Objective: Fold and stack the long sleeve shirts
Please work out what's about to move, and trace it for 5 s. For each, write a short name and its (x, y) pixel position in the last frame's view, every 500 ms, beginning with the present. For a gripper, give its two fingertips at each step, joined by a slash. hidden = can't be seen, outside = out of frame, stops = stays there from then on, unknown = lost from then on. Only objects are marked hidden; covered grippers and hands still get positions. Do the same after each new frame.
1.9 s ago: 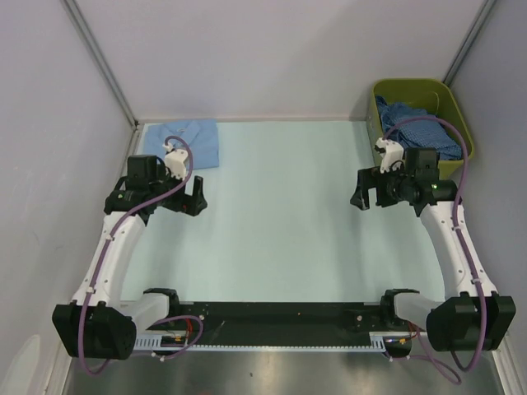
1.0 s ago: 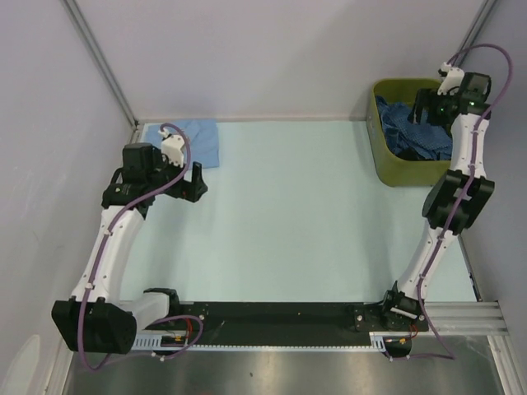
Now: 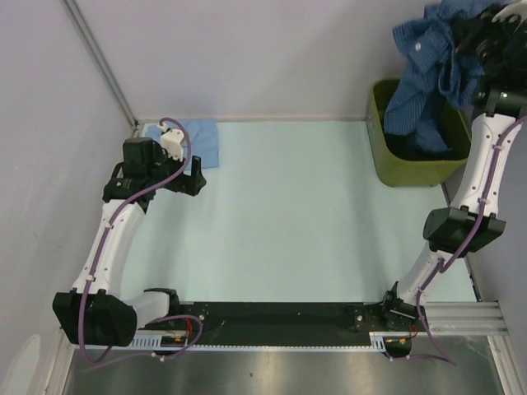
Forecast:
dark blue checked shirt: (432, 72) (378, 83) (307, 151) (262, 195) (262, 196) (263, 193) (263, 193) (263, 193) (263, 196) (272, 189) (284, 188)
robot's left gripper: (179, 173)/(205, 181) (164, 167)/(188, 168) (160, 168)/(183, 170) (173, 203)/(192, 216) (211, 217)/(223, 233) (226, 233)/(233, 257) (231, 231)/(235, 251) (241, 226)/(246, 251) (221, 226)/(221, 226) (196, 228)/(196, 228) (177, 234)/(177, 234)
robot's right gripper: (453, 23)/(453, 23) outside (311, 85)/(335, 79) (320, 211)/(338, 200) (283, 222)/(295, 204) (287, 206)/(287, 206) (289, 204)/(296, 192) (290, 202)/(302, 193) (301, 192)/(301, 192) (343, 140)/(343, 140) (434, 86)/(434, 86)

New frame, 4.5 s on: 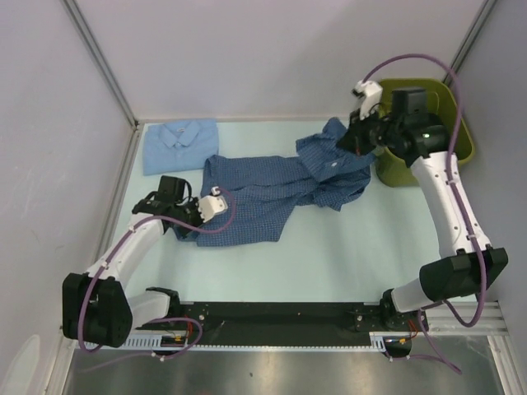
dark blue checked shirt: (272, 189) (283, 188) (295, 186) (301, 185) (300, 185) (270, 200) (264, 203) (260, 206) (260, 206) (260, 206) (264, 202)
robot's left gripper: (198, 227)/(198, 227) (177, 233)/(177, 233) (181, 196)/(193, 214) (236, 187)/(243, 204) (250, 190)/(253, 199) (224, 174)/(224, 174) (219, 175)/(219, 175) (219, 176)/(219, 176) (219, 178)/(219, 178) (218, 178)/(218, 178) (211, 176)/(211, 176)
robot's right gripper: (338, 144)/(338, 144) (434, 85)/(434, 85) (406, 99)/(406, 99) (400, 94)/(400, 94) (375, 95)/(375, 95) (292, 161)/(295, 156) (336, 208)/(345, 191) (347, 206)/(353, 190) (344, 210)/(349, 191) (334, 205)/(337, 192) (338, 181)/(338, 181)

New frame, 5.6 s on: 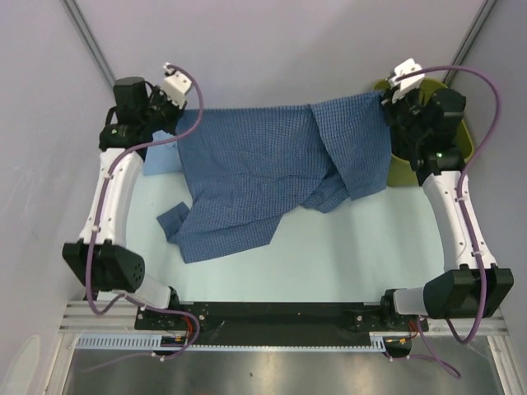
dark blue checked shirt: (273, 165) (289, 183) (304, 201) (312, 219) (283, 239) (270, 229) (267, 217) stops
robot's left gripper: (182, 112)/(182, 112) (155, 82)/(155, 82) (72, 92)/(72, 92) (66, 114)/(66, 114) (183, 166)/(183, 166) (196, 144)/(196, 144) (186, 141)/(196, 149) (190, 221)/(198, 237) (186, 240)/(193, 257) (182, 245)/(188, 264) (176, 268)/(173, 289)
robot's right gripper: (378, 92)/(378, 92) (409, 45)/(409, 45) outside (524, 80)/(524, 80) (363, 136)/(363, 136) (333, 129)/(333, 129) (332, 139)/(350, 124) (341, 264)/(340, 240) (349, 288)/(342, 263) (345, 281)/(344, 280) (345, 281)/(345, 281)

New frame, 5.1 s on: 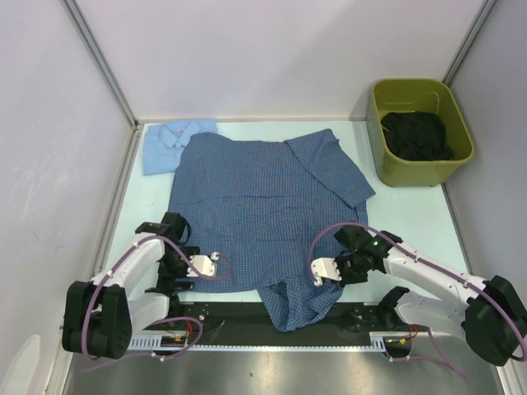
robot's left gripper: (176, 269)/(171, 291) (172, 268)/(168, 282) (185, 218)/(185, 242) (184, 169)/(198, 185) (181, 146)/(197, 158) (189, 121)/(200, 132) (201, 122)/(208, 138) (204, 126)/(208, 141) (207, 133)/(208, 140) (209, 139)/(209, 141) (207, 139)/(207, 139)
robot's right gripper: (345, 281)/(345, 281) (359, 281)/(359, 280) (356, 248)/(355, 225) (343, 201)/(350, 185) (347, 196)/(349, 191) (342, 154)/(342, 154) (337, 144)/(337, 144) (336, 144)/(336, 144) (336, 141)/(336, 141) stops

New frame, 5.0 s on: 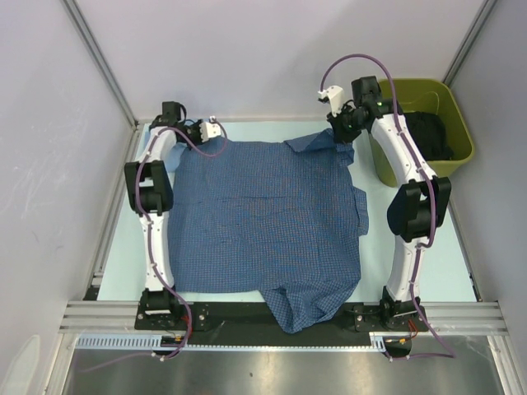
dark blue checked shirt: (266, 221) (266, 220) (266, 220) (266, 220) (266, 220) (266, 220) (266, 219) (267, 225) (268, 237) (267, 241) (266, 241)
robot's left gripper: (208, 141)/(208, 141) (200, 129)/(200, 129) (196, 116)/(200, 130) (203, 134)/(205, 145) (207, 134)/(208, 140) (210, 143)/(210, 143) (198, 136)/(198, 136) (189, 156)/(189, 156) (185, 200)/(185, 200) (188, 220)/(188, 220) (194, 186)/(204, 211)
robot's right gripper: (335, 141)/(335, 141) (339, 131)/(339, 131) (341, 132)/(341, 132) (338, 136)/(338, 136) (335, 137)/(335, 137) (335, 138)/(335, 138) (338, 135)/(338, 135) (347, 157)/(347, 157) (355, 190)/(355, 190) (352, 205)/(352, 205) (324, 232)/(324, 232)

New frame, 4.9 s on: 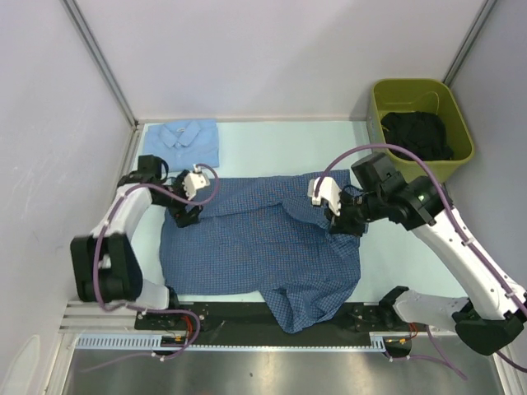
robot's left gripper: (192, 199)/(200, 221) (199, 183)/(211, 211) (201, 190)/(214, 217) (216, 212)/(223, 242) (209, 219)/(214, 236) (188, 215)/(189, 228) (180, 215)/(180, 215) (186, 209)/(185, 233) (189, 200)/(206, 224) (221, 210)/(233, 233) (237, 172)/(245, 195)
robot's right gripper: (329, 230)/(329, 230) (297, 237)/(297, 237) (285, 264)/(285, 264) (287, 232)/(287, 232) (297, 207)/(297, 207) (327, 210)/(327, 210) (335, 213)/(335, 213) (329, 210)/(329, 210) (258, 213)/(253, 193) (308, 196)/(316, 186) (314, 212)/(320, 207)

